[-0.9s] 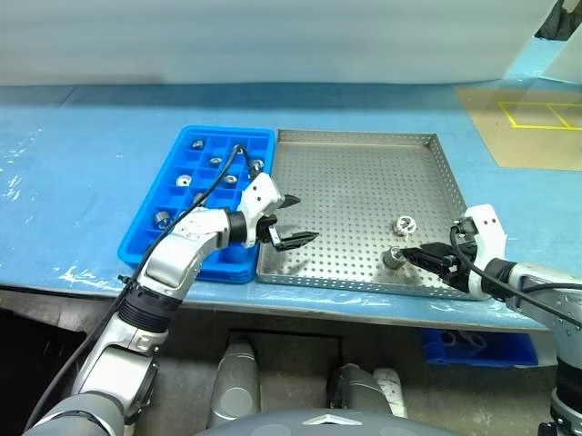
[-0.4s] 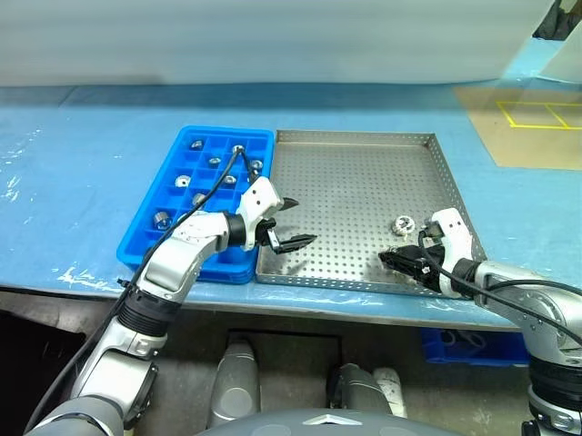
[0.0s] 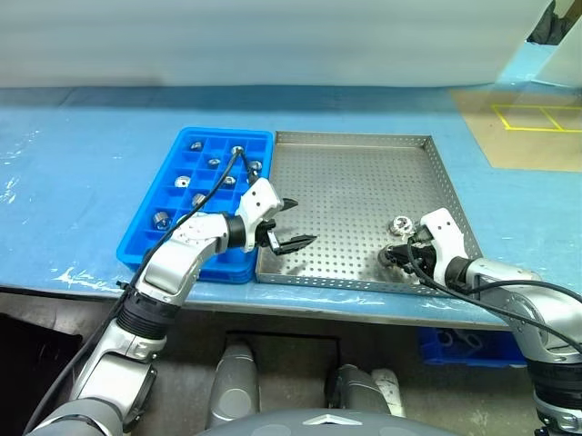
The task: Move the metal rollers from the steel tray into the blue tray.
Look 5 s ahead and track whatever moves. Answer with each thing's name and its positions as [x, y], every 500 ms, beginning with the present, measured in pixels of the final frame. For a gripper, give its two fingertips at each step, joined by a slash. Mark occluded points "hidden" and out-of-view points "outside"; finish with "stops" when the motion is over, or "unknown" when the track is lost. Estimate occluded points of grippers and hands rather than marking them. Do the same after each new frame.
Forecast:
metal roller: [387, 257] [354, 208] [302, 189] [288, 184] [302, 192] [309, 198] hidden [248, 201] [248, 201] [248, 201] hidden
metal roller: [401, 226] hidden hidden [481, 268] hidden hidden [435, 241] [419, 233] [409, 227] [409, 228] [393, 202]
left gripper: [317, 237]/[298, 203] [305, 223]/[282, 192] [281, 233]/[252, 203] [269, 238]/[238, 209] [272, 234]/[242, 204] [288, 223]/[260, 193] [317, 213]/[292, 181] [335, 213]/[312, 179] [337, 217]/[314, 183] [336, 218]/[314, 184] [325, 222]/[303, 189]
right gripper: [382, 256]/[389, 248] [349, 208]/[356, 201] [295, 189]/[301, 183] [279, 186]/[287, 179] [296, 195]/[304, 186] [318, 169]/[329, 162] [384, 169]/[394, 166] [423, 203]/[431, 200] [414, 218]/[422, 215] [400, 224]/[410, 219] [380, 203]/[392, 197]

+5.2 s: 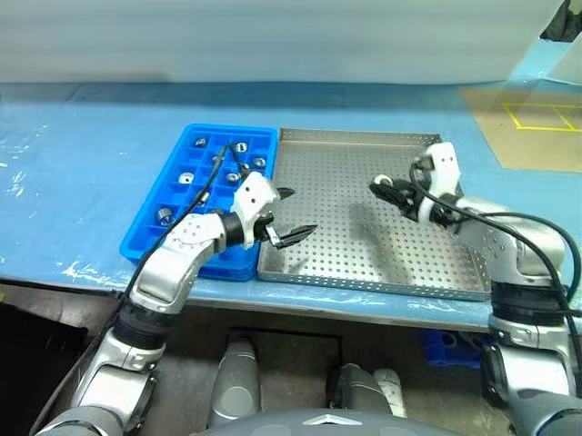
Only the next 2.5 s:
metal roller: [382, 184] [286, 195] [287, 227] [294, 239] [268, 242] [242, 246]
left gripper: [318, 225]/[296, 192] [271, 263]/[244, 229] [260, 275]/[234, 242] [271, 237]/[240, 211] [295, 220]/[268, 191] [319, 202]/[296, 171]
right gripper: [369, 186]/[383, 180] [275, 202]/[285, 189] [278, 234]/[287, 221] [274, 192]/[287, 169] [317, 200]/[339, 181] [360, 207]/[390, 193]

